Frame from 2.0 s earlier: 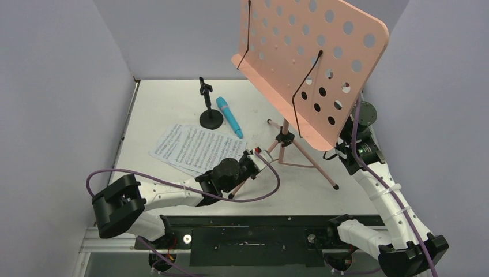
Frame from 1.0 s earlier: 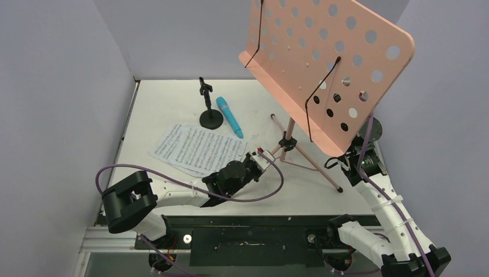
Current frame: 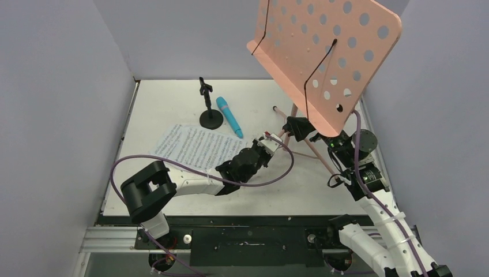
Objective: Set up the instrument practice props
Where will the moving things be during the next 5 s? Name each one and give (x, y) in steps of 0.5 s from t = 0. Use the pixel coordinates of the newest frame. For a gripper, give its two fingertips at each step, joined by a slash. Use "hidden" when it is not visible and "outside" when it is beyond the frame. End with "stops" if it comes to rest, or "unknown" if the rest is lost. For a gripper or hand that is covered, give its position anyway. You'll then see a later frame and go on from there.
pink music stand: (319, 69) (319, 68) (317, 67) (307, 61) (302, 59) stops
robot's left gripper: (272, 143)/(273, 143) (272, 141)/(273, 142) (272, 141)/(273, 142) (266, 136)/(267, 137) (264, 135)/(265, 135) (251, 132)/(270, 143) (233, 145)/(252, 151) (230, 161)/(248, 166) (224, 141)/(243, 145) (206, 132)/(227, 134) (208, 136)/(228, 139)
robot's right gripper: (289, 117)/(307, 110) (289, 133)/(305, 135) (288, 137)/(299, 139) (289, 136)/(298, 139) (285, 134)/(296, 137) (289, 134)/(303, 135) (294, 143)/(309, 141) (300, 147)/(316, 142) (315, 129)/(333, 120) (323, 105)/(342, 102) (330, 94)/(349, 96)

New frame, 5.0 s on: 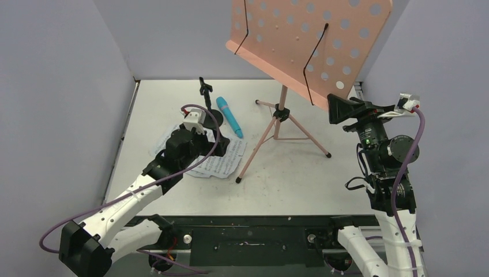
pink music stand: (306, 57) (307, 57) (309, 56) (310, 56) (310, 56) (309, 56) (309, 56) (310, 56) (311, 56) (313, 56) (318, 55)
robot's left gripper: (208, 136)/(229, 139) (213, 139)/(232, 143) (216, 138)/(235, 143) (225, 138)/(241, 145) (231, 144)/(246, 151) (244, 148)/(258, 153) (254, 147)/(265, 154) (256, 158)/(262, 162) (259, 161)/(261, 162) (263, 164)/(265, 165) (273, 168)/(275, 169)
robot's right gripper: (330, 94)/(350, 97) (332, 90)/(352, 94) (335, 88)/(356, 94) (349, 94)/(371, 102) (350, 97)/(374, 104) (339, 127)/(362, 130) (311, 156)/(327, 158) (300, 153)/(315, 158) (295, 146)/(310, 151) (293, 136)/(308, 140) (293, 129)/(308, 134)

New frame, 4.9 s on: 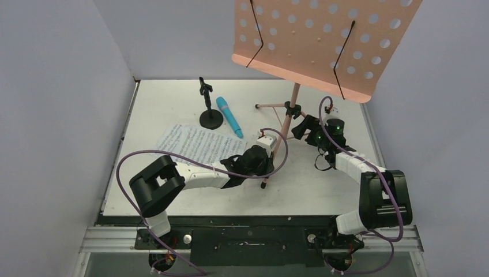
sheet music page: (207, 152) (207, 152) (207, 152) (207, 152) (207, 152) (207, 152) (207, 152) (207, 152) (207, 152) (209, 151) (218, 148)
robot's left gripper: (272, 168)/(274, 169) (278, 166)/(279, 167) (283, 164)/(285, 164) (285, 164)/(287, 164) (279, 170)/(293, 176) (258, 153)/(273, 161) (226, 155)/(243, 158) (226, 166)/(242, 173) (226, 168)/(236, 174) (231, 171)/(231, 171) (239, 162)/(239, 162)
robot's right gripper: (293, 129)/(308, 134) (290, 123)/(303, 128) (290, 119)/(303, 124) (294, 118)/(307, 124) (307, 125)/(322, 130) (309, 146)/(325, 151) (307, 153)/(323, 159) (305, 154)/(319, 161) stops

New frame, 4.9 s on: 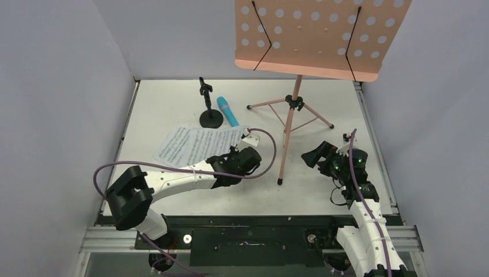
sheet music page: (215, 147) (239, 157) (252, 180) (254, 190) (254, 193) (254, 193) (254, 194) (253, 189) (257, 176) (268, 167) (265, 170)
robot's left gripper: (237, 162)/(237, 162) (261, 172)/(261, 172) (281, 191)/(287, 197) (278, 184)/(290, 195) (248, 179)/(260, 181) (240, 181)/(253, 182) (240, 184)/(253, 184) (241, 184)/(254, 184) (238, 164)/(251, 167) (232, 156)/(245, 168) (251, 162)/(253, 186)
robot's right gripper: (303, 155)/(317, 162) (303, 155)/(316, 161) (302, 155)/(316, 161) (300, 156)/(313, 161) (292, 173)/(302, 180) (282, 179)/(291, 186) (282, 186)/(286, 189) (283, 186)/(283, 186) (282, 164)/(282, 164) (284, 161)/(284, 161) (280, 165)/(280, 165)

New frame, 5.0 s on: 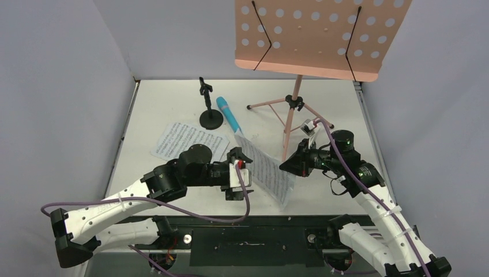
sheet music page: (265, 170) (261, 173) (262, 177) (262, 177) (259, 174) (251, 173) (251, 167) (257, 158) (261, 153) stops
robot's left gripper: (253, 164)/(254, 189) (261, 169)/(257, 194) (264, 165)/(259, 189) (261, 176)/(258, 185) (258, 179)/(258, 179) (257, 175)/(257, 175) (254, 157)/(254, 157) (251, 148)/(251, 148) (250, 144)/(250, 144) (249, 148)/(251, 154) (249, 157)/(250, 160)
robot's right gripper: (280, 167)/(280, 167) (275, 174)/(275, 174) (271, 178)/(272, 178) (271, 178)/(271, 178) (270, 177)/(280, 162) (291, 162)/(307, 149) (293, 159)/(310, 147) (285, 162)/(300, 150) (273, 160)/(277, 153) (274, 155)/(274, 155) (273, 157)/(273, 156)

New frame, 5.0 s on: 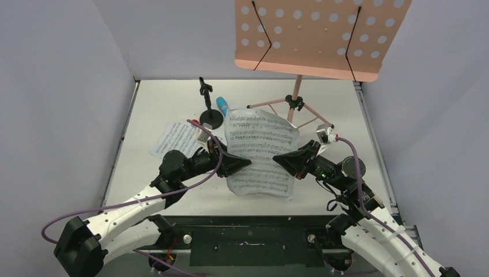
sheet music page: (261, 153) (261, 155) (258, 152) (253, 140) (253, 109) (257, 68) (262, 48) (260, 47) (273, 50) (272, 43) (280, 38)
robot's left gripper: (250, 158)/(251, 161) (254, 162)/(254, 162) (252, 160)/(252, 160) (247, 153)/(247, 153) (248, 125)/(248, 125) (257, 84)/(257, 84) (261, 62)/(261, 62) (263, 59)/(263, 59) (269, 66)/(269, 66) (270, 56)/(270, 56) (278, 46)/(278, 46)
robot's right gripper: (273, 157)/(273, 157) (274, 157)/(274, 157) (273, 157)/(285, 147) (275, 148)/(292, 139) (283, 127)/(302, 117) (284, 106)/(307, 96) (271, 95)/(294, 82) (288, 69)/(307, 60) (308, 58)/(323, 49) (333, 56)/(356, 48) (346, 47)/(362, 46)

